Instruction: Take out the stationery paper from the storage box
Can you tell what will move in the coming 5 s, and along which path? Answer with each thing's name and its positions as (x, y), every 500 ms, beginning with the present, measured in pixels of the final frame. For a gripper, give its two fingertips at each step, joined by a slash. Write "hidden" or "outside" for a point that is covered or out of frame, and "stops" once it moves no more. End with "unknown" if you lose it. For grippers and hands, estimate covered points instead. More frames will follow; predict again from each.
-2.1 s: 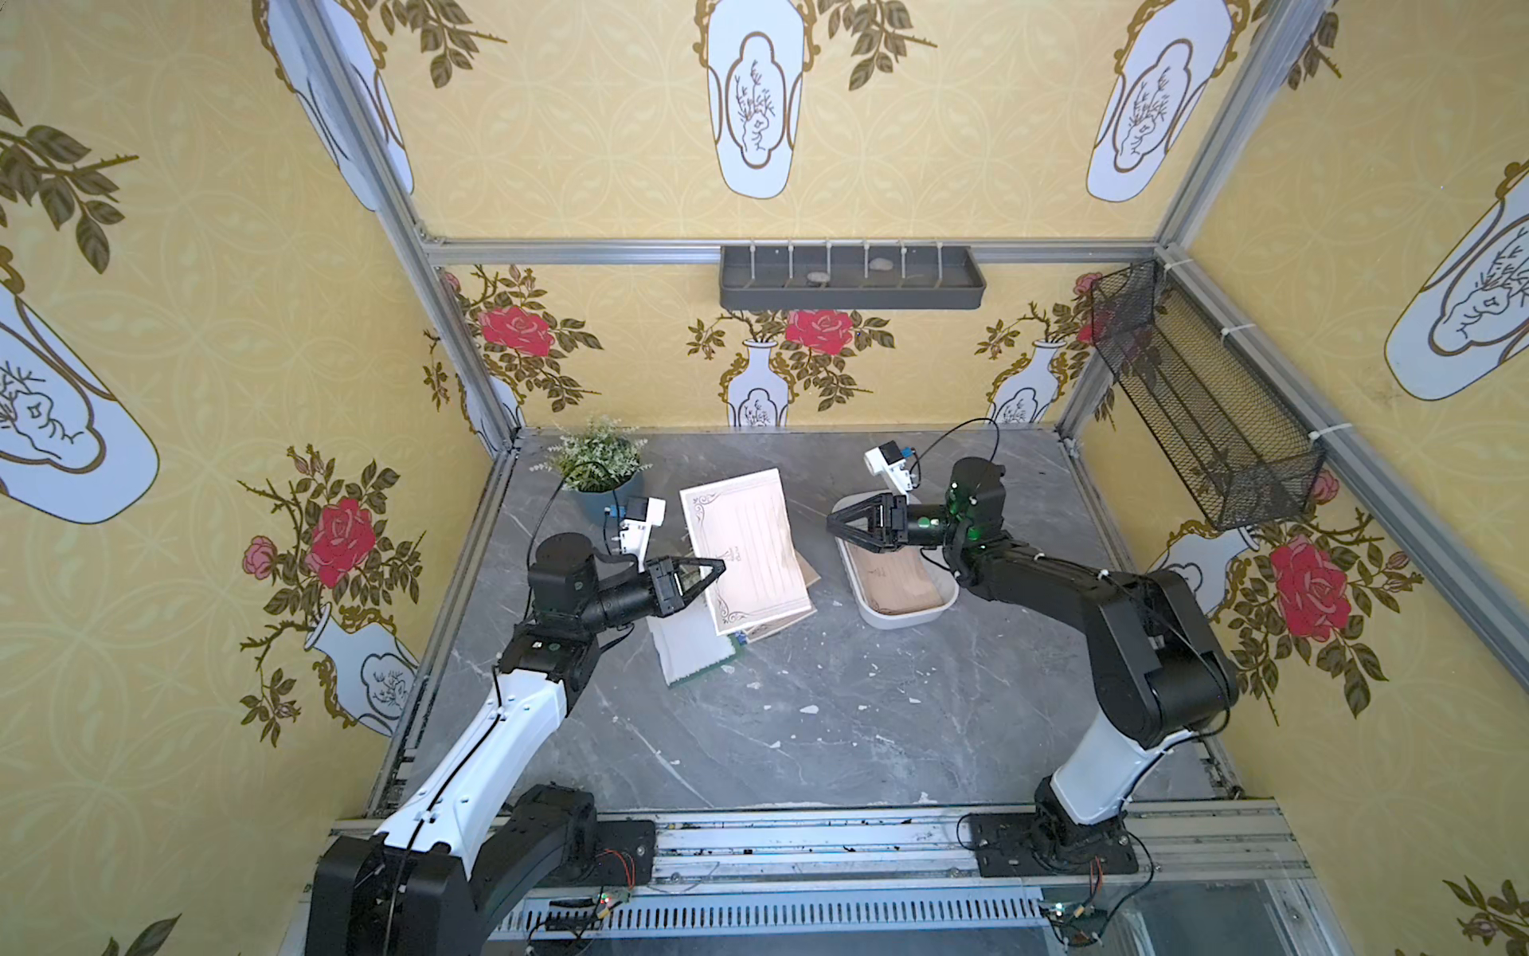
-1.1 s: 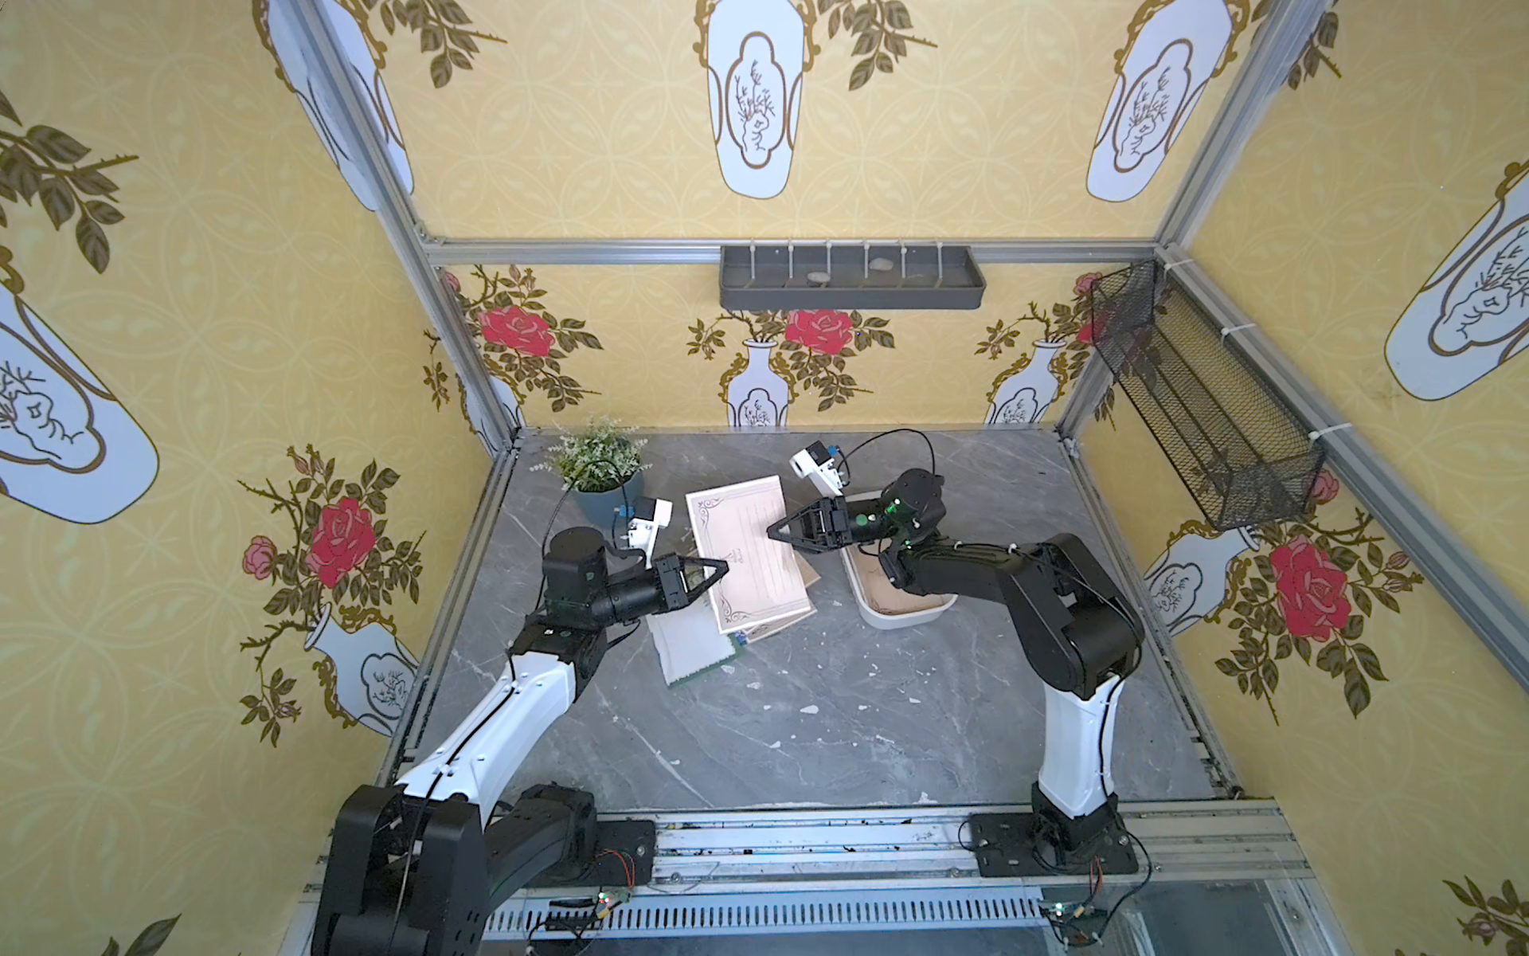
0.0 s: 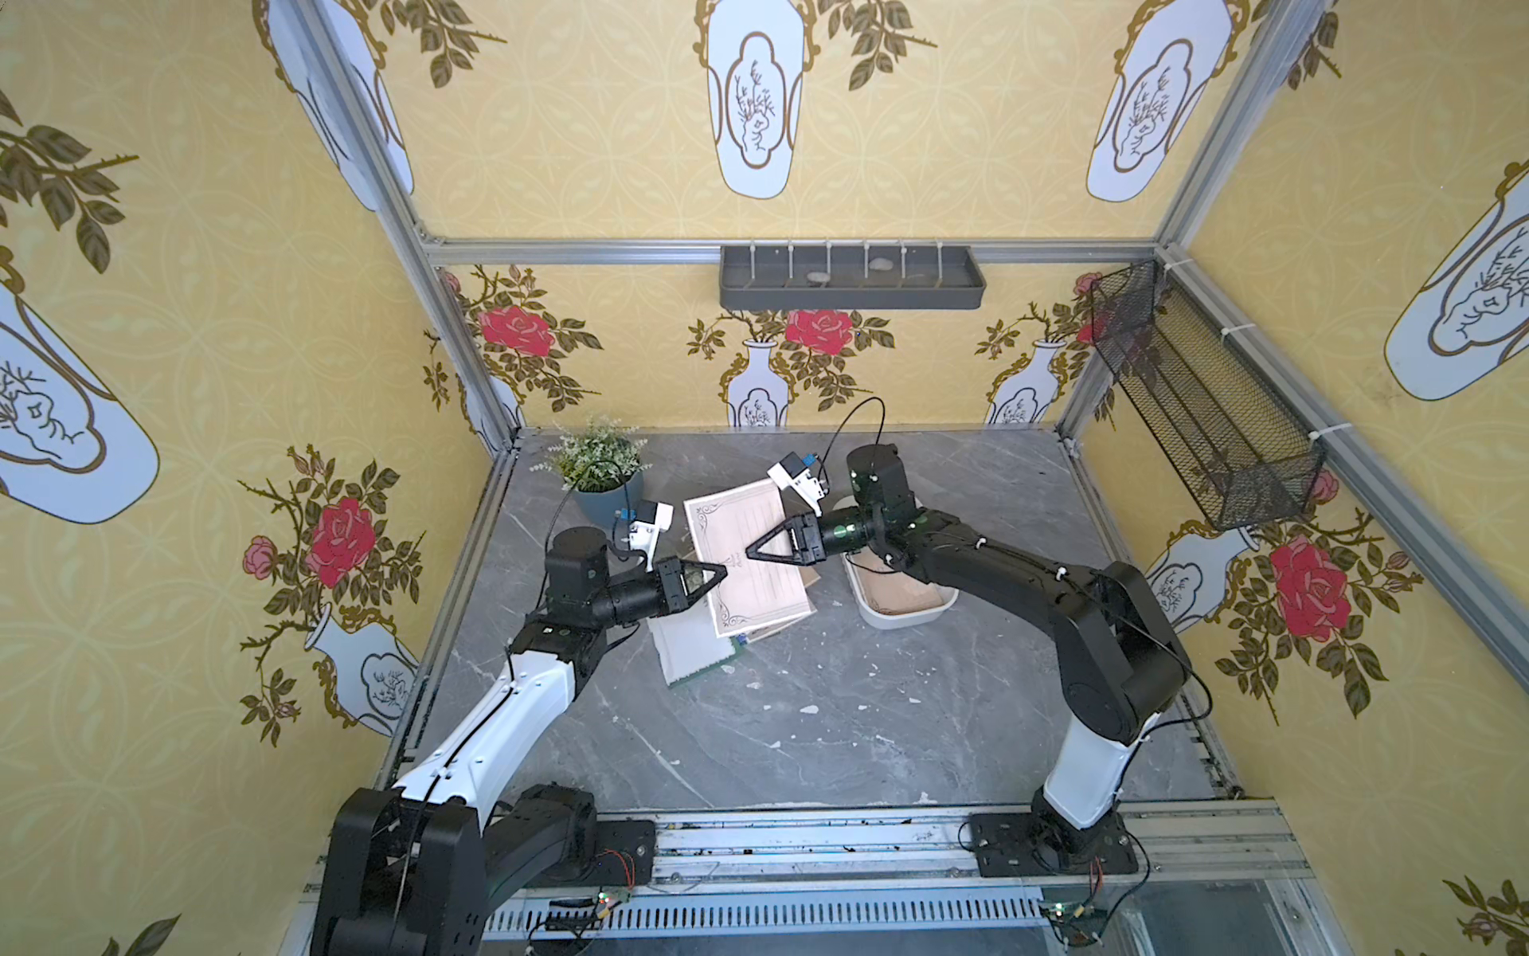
pink bordered stationery sheet: (748, 559) (748, 562) (747, 562) (745, 562) (737, 563) (722, 571) (700, 581) (688, 587) (694, 601) stops
robot's left gripper: (725, 571)/(725, 571) (723, 572)/(723, 572) (722, 575)/(722, 575) (722, 575)/(722, 575) (721, 576)/(721, 576) (708, 583)/(708, 583) (686, 595)/(687, 595) (674, 598)/(677, 597) (630, 595)/(679, 570) (600, 572)/(648, 552) (606, 588)/(654, 569)
robot's right gripper: (748, 551)/(749, 551) (756, 558)/(759, 557) (760, 564)/(763, 563) (763, 570)/(767, 569) (762, 579)/(766, 578) (810, 553)/(847, 551) (892, 538)/(893, 538) (975, 483)/(984, 486) (926, 510)/(977, 521) (893, 533)/(943, 539) (875, 551)/(919, 553)

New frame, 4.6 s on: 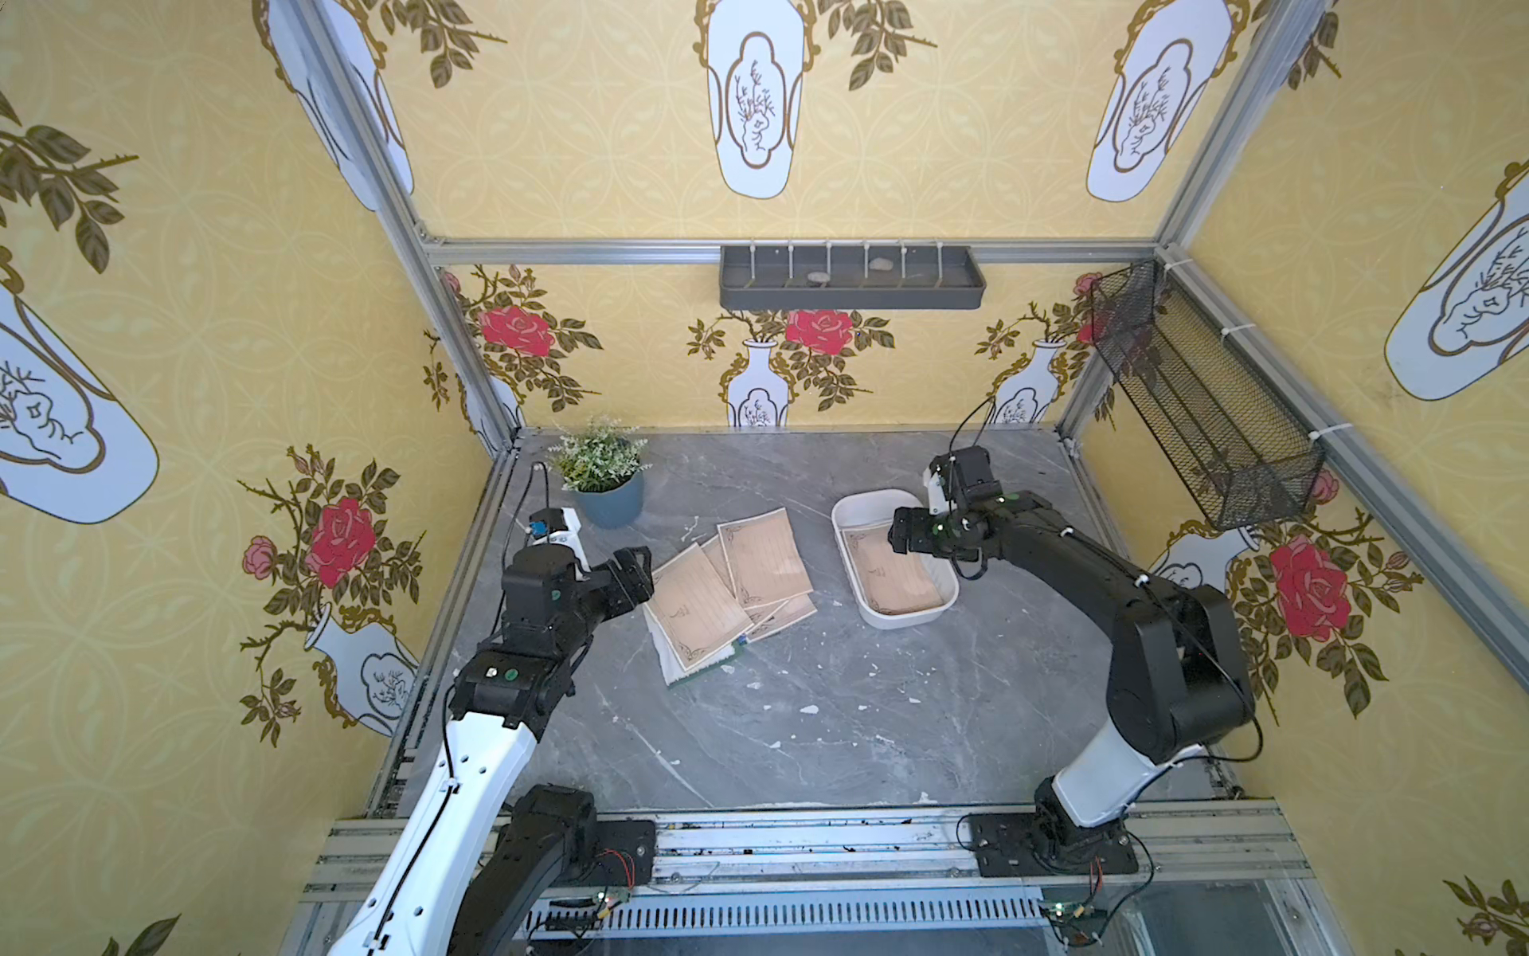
pink bordered stationery sheet: (894, 569) (899, 567) (901, 566) (901, 566) (903, 566) (908, 562) (913, 523) (891, 530) (874, 536) stops
robot's left gripper: (601, 570)/(648, 552) (607, 589)/(654, 569) (606, 589)/(653, 569) (607, 593)/(653, 572) (609, 594)/(654, 573) (612, 595)/(657, 574) (632, 588)/(673, 568) (759, 537)/(791, 528) (826, 536)/(855, 531) (846, 536)/(847, 536) (848, 539)/(849, 539)
robot's right gripper: (890, 537)/(937, 543) (878, 557)/(921, 558) (898, 557)/(912, 558) (909, 551)/(911, 551) (903, 560)/(928, 562) (923, 552)/(924, 552) (934, 512)/(935, 513) (897, 518)/(898, 518) (889, 521)/(890, 521) (887, 523)/(888, 523) (909, 509)/(945, 521)

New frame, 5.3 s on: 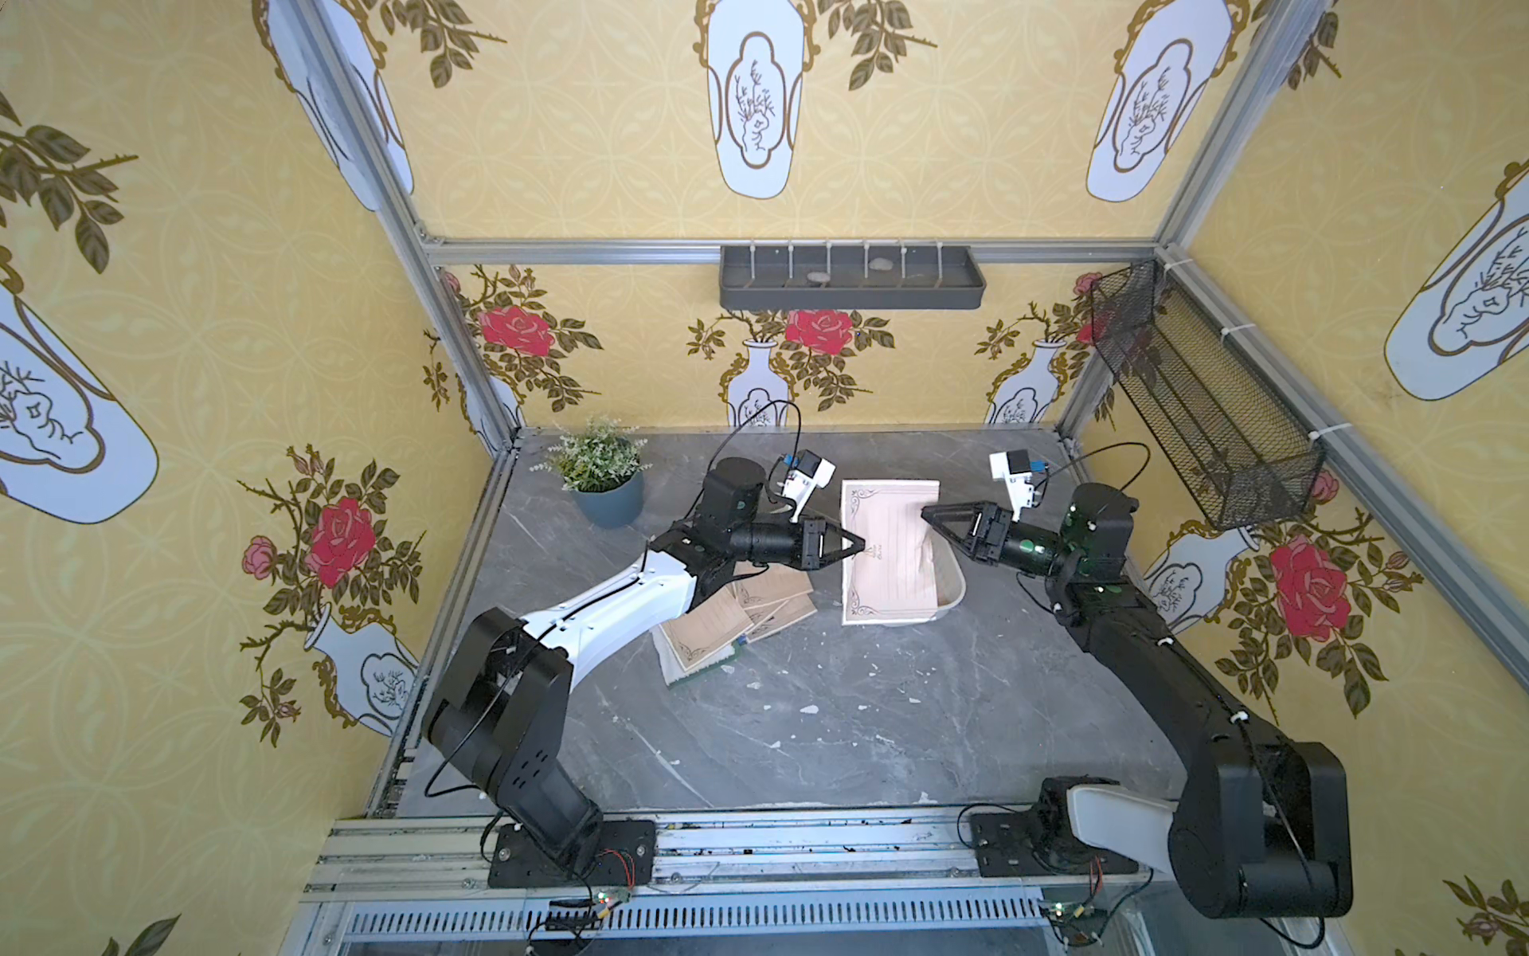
pink bordered stationery sheet: (889, 552) (891, 550) (877, 540) (869, 539) (856, 538) (820, 549) (765, 563) (736, 575) (728, 584) stops
robot's left gripper: (863, 544)/(863, 545) (865, 541)/(865, 541) (849, 534)/(850, 535) (842, 535)/(842, 535) (829, 534)/(829, 534) (800, 537)/(800, 537) (731, 565)/(731, 564) (692, 589)/(716, 578) (652, 577)/(688, 558) (629, 589)/(669, 567) (626, 596)/(667, 574)
robot's right gripper: (924, 511)/(930, 520) (914, 527)/(914, 527) (899, 538)/(899, 539) (886, 543)/(886, 543) (886, 544)/(886, 544) (881, 546)/(888, 548) (880, 540)/(897, 548) (879, 557)/(910, 565) (883, 563)/(928, 567) (892, 557)/(933, 560) (909, 555)/(913, 556)

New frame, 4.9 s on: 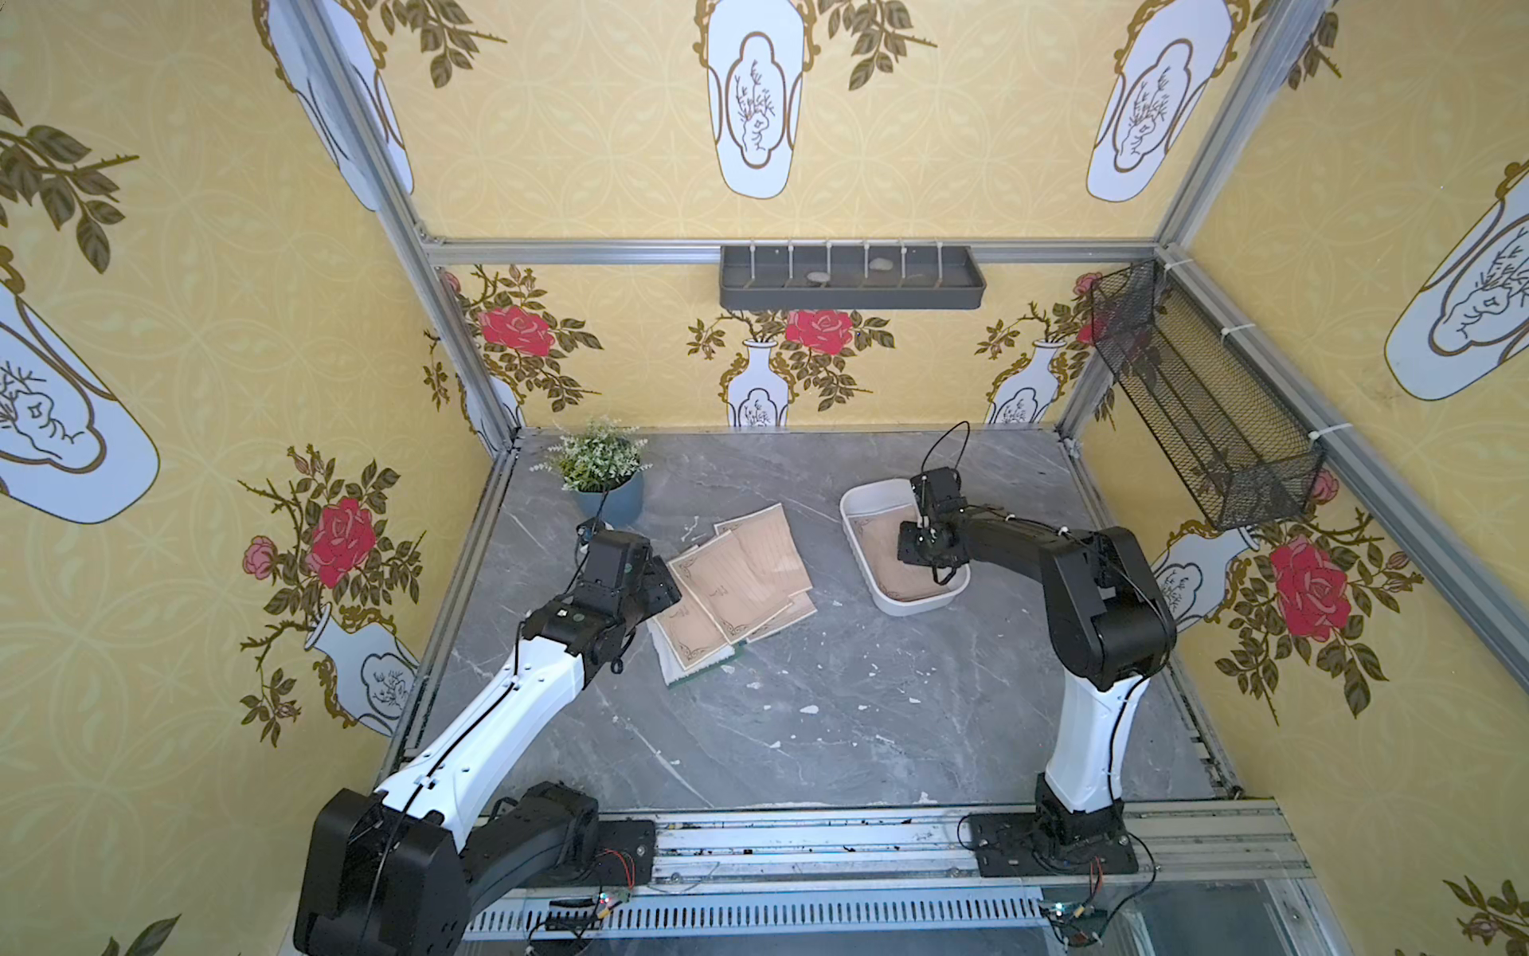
robot's right gripper: (908, 557)/(919, 559) (898, 560)/(900, 560) (883, 545)/(928, 548) (887, 556)/(929, 557) (902, 556)/(903, 556) (914, 519)/(920, 520) (868, 576)/(878, 576) (816, 553)/(835, 555) (869, 581)/(917, 586) (856, 566)/(909, 570) (859, 559)/(912, 559)

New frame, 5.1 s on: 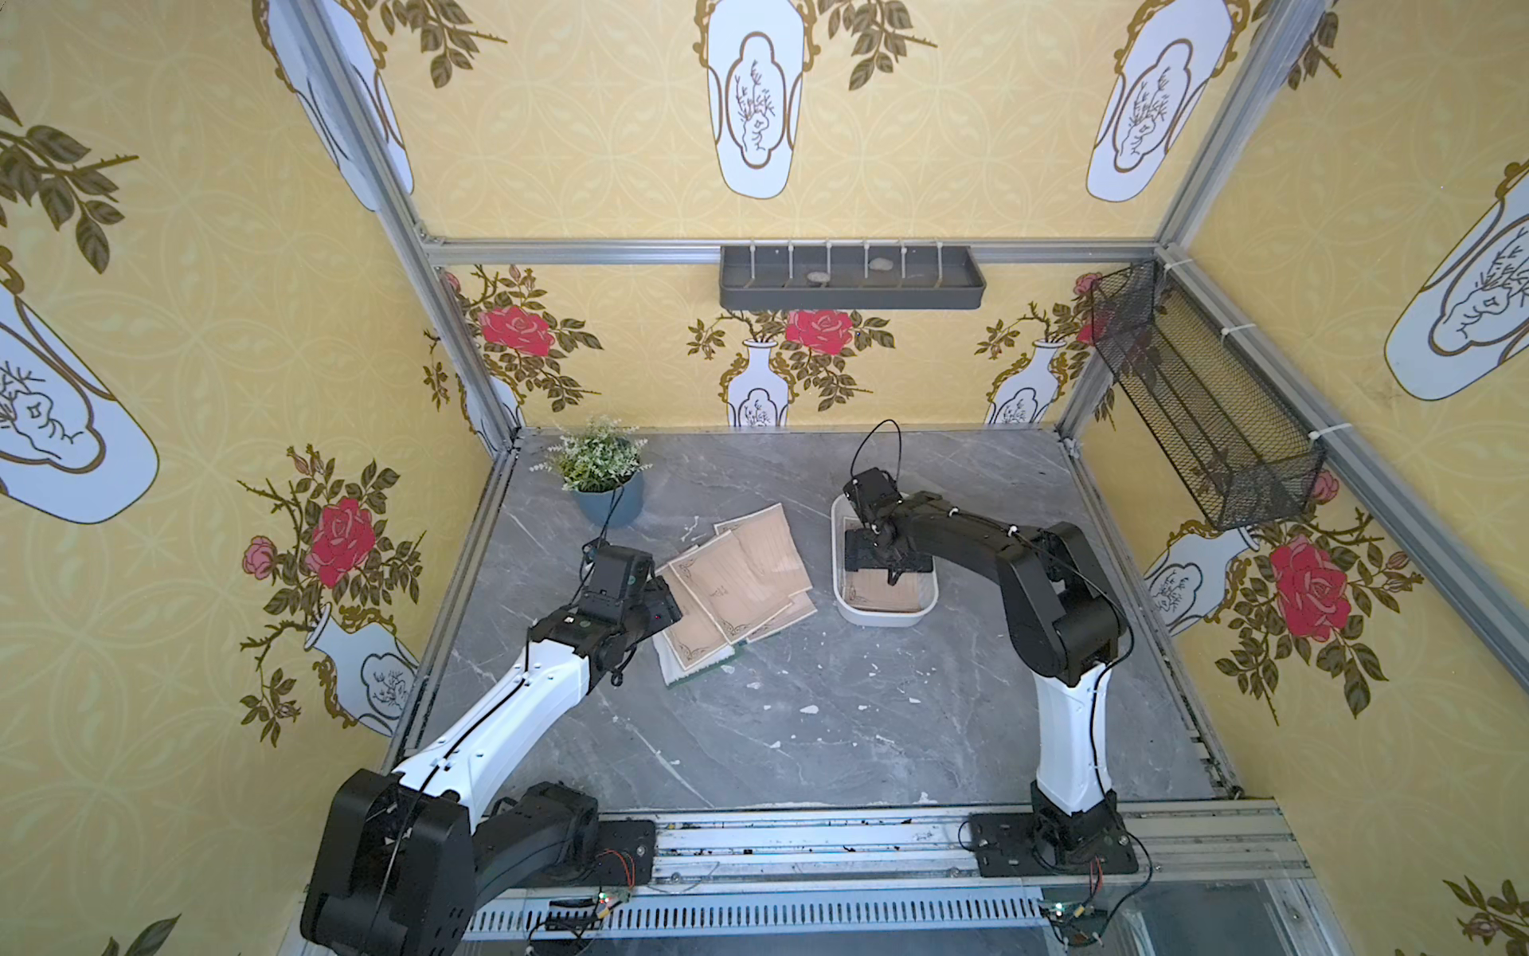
pink bordered stationery sheet: (884, 566) (888, 558) (892, 550) (897, 549) stops
white storage box: (884, 559) (887, 552) (890, 545) (895, 543) stops
robot's right gripper: (861, 559)/(913, 560) (871, 555)/(922, 565) (896, 556)/(913, 559) (890, 560)/(891, 560) (888, 547)/(930, 552) (894, 549)/(939, 556) (915, 545)/(936, 550) (917, 552)/(919, 552) (927, 535)/(928, 535) (906, 526)/(940, 530) (892, 526)/(928, 525)

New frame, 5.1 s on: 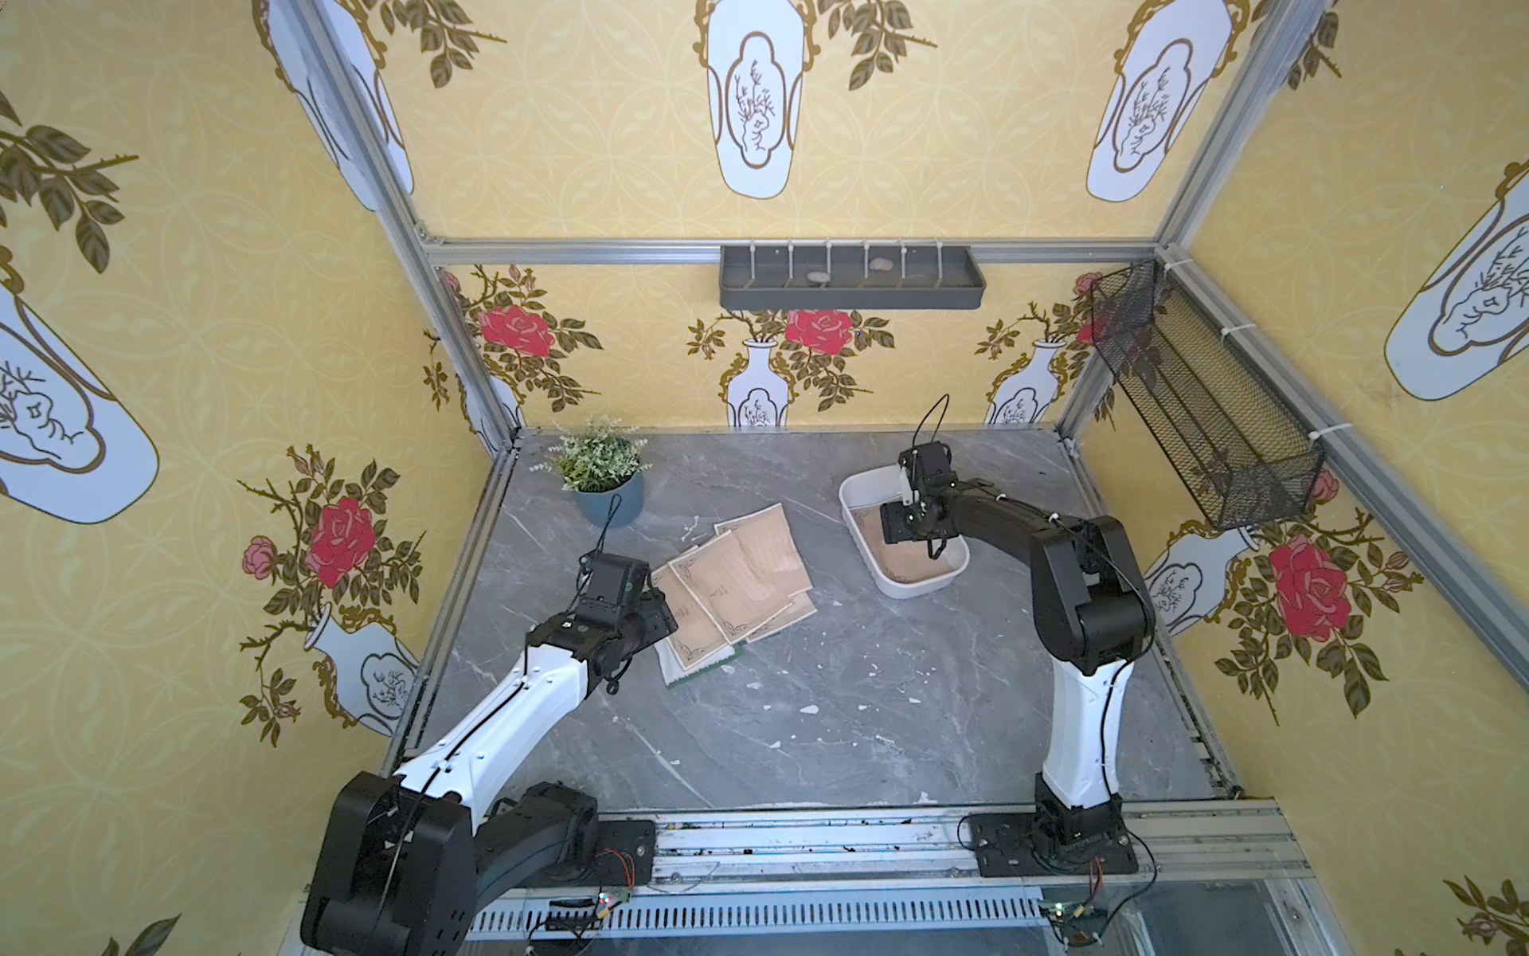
pink bordered stationery sheet: (903, 540) (903, 540) (909, 538) (915, 535) (915, 535) (918, 531) (921, 515) (917, 515) (905, 499) (867, 496) (839, 504)
robot's left gripper: (623, 632)/(664, 611) (624, 633)/(664, 611) (623, 633)/(664, 611) (623, 635)/(664, 614) (623, 637)/(664, 615) (623, 637)/(664, 616) (630, 616)/(670, 594) (632, 618)/(672, 596) (673, 586)/(708, 566) (778, 531)/(806, 526) (803, 529)/(827, 525)
robot's right gripper: (887, 528)/(923, 524) (881, 526)/(919, 514) (889, 520)/(931, 510) (891, 523)/(933, 520) (911, 522)/(926, 522) (928, 524)/(928, 524) (940, 502)/(941, 502) (939, 508)/(941, 508) (938, 484)/(939, 484) (881, 484)/(882, 484) (856, 484)/(856, 484)

